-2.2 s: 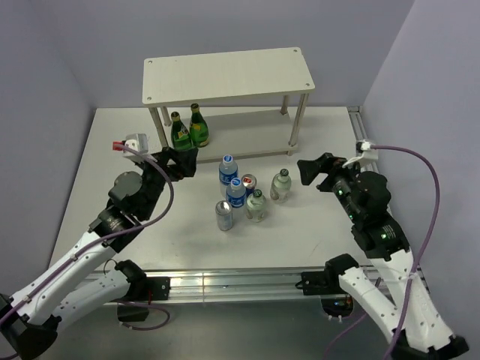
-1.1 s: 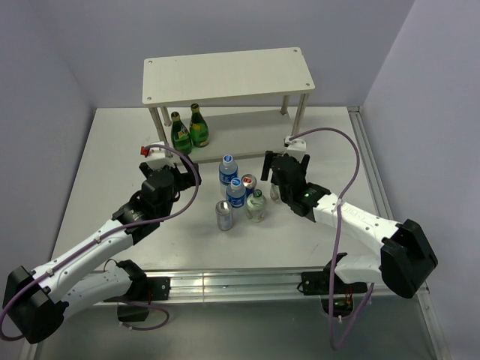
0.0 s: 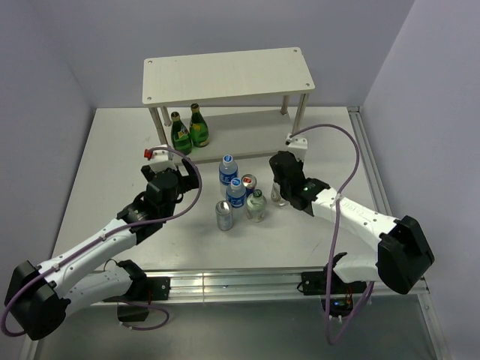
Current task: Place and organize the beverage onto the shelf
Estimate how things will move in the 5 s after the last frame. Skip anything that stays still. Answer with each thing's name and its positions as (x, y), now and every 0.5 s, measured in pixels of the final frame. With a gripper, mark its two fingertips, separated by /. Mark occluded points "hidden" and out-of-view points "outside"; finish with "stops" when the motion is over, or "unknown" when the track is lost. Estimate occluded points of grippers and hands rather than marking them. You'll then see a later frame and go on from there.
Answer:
clear glass bottle with green cap: (281, 188) (280, 117) (280, 68) (285, 51) (290, 50) stops
robot's left gripper: (170, 172)/(196, 168) (169, 172)/(195, 167) (171, 175)/(196, 170) (173, 178)/(198, 174) (174, 181)/(199, 176) (174, 181)/(199, 176) (174, 181)/(199, 176) (172, 179)/(197, 174) stops
robot's right gripper: (282, 167)/(290, 168) (291, 75)/(302, 77) (279, 39)/(291, 39) (286, 22)/(296, 23) (294, 22)/(304, 23) (286, 15)/(309, 19) (282, 48)/(310, 52) (297, 90)/(324, 97) (253, 191)/(275, 188) (246, 192)/(266, 190) (251, 191)/(261, 190)

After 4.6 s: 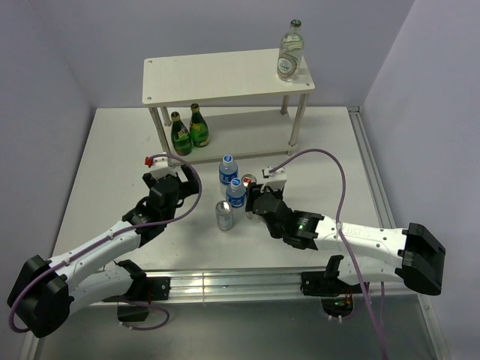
clear glass bottle with green cap: (256, 206) (255, 205) (258, 189) (261, 117) (263, 64) (262, 60) stops
robot's right gripper: (247, 191)/(264, 190) (253, 189)/(262, 188) (255, 175)/(264, 174) (254, 87)/(266, 86) (261, 34)/(272, 34) (255, 31)/(265, 30) (257, 27)/(267, 27) (247, 24)/(277, 25) (245, 46)/(278, 46) (240, 150)/(269, 145) (228, 191)/(253, 185)

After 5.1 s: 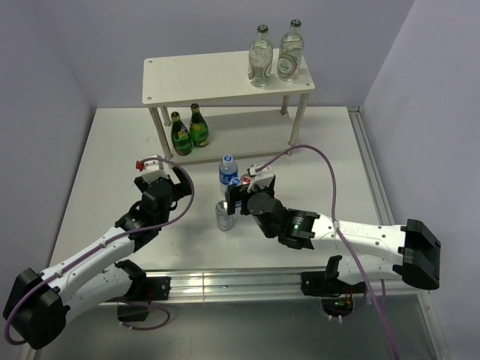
plastic bottle with blue label: (235, 197) (235, 197) (230, 193) (228, 191) (224, 190) (223, 189) (224, 188) (235, 188) (261, 163) (275, 143) (275, 133)
silver can: (224, 215) (224, 215) (205, 218) (195, 221) stops
robot's right gripper: (226, 193)/(251, 186) (222, 200)/(246, 193) (229, 197)/(235, 195) (221, 199)/(242, 193) (213, 193)/(235, 186) (215, 188)/(237, 183) (217, 185)/(232, 182) (222, 194)/(239, 189) (249, 159)/(268, 157) (269, 135)/(288, 135) (267, 130)/(283, 132)

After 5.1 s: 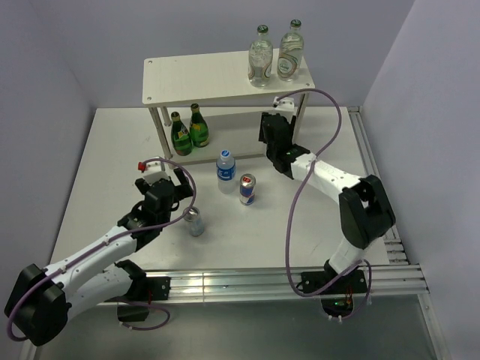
plastic bottle with blue label: (275, 130) (272, 119) stops
robot's right gripper: (267, 127)/(283, 129) (264, 106)/(279, 108) (265, 106)/(280, 109) (265, 111)/(280, 115) (264, 112)/(281, 116) (260, 110)/(283, 116) (257, 130)/(281, 133) (247, 151)/(273, 151) (222, 172)/(248, 169) (212, 172)/(237, 168) (216, 164)/(233, 162)

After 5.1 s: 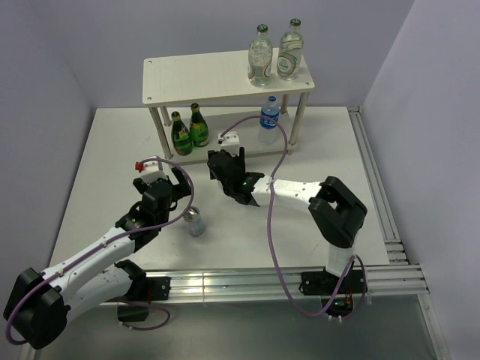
plastic bottle with blue label: (226, 171) hidden hidden hidden hidden (246, 123) stops
robot's left gripper: (160, 183)/(185, 176) (160, 183)/(185, 176) (160, 184)/(186, 177) (161, 184)/(186, 178) (161, 185)/(186, 178) (155, 185)/(180, 177) (170, 204)/(195, 199) (181, 232)/(208, 228) (182, 230)/(208, 226) (180, 219)/(205, 214) (189, 209)/(204, 207)
robot's right gripper: (217, 164)/(234, 162) (235, 137)/(254, 137) (243, 122)/(261, 124) (242, 120)/(259, 122) (236, 116)/(260, 120) (245, 126)/(270, 129) (251, 155)/(278, 156) (249, 199)/(274, 196) (238, 199)/(262, 197) (229, 184)/(253, 183) (236, 179)/(250, 179)

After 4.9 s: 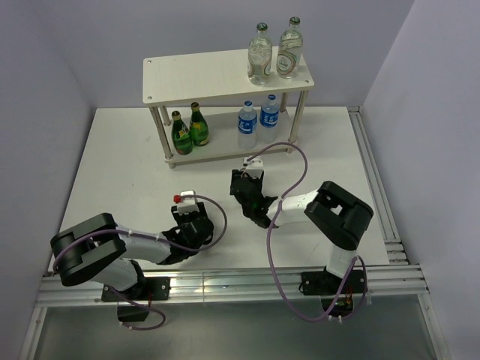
blue and silver can with red tab: hidden hidden hidden (254, 188) (260, 171) (267, 150) (259, 121) (218, 74) (208, 69) (205, 66) (204, 68)
robot's left gripper: (189, 209)/(203, 207) (194, 202)/(209, 200) (177, 116)/(196, 113) (160, 67)/(178, 66) (164, 74)/(182, 73) (153, 82)/(183, 79) (139, 118)/(171, 113) (167, 187)/(195, 185) (175, 192)/(201, 192) stops
robot's right gripper: (236, 179)/(250, 179) (238, 181)/(252, 181) (237, 182)/(252, 182) (242, 183)/(257, 183) (247, 181)/(262, 181) (258, 167)/(274, 168) (236, 87)/(257, 87) (203, 60)/(222, 57) (193, 66)/(210, 62) stops

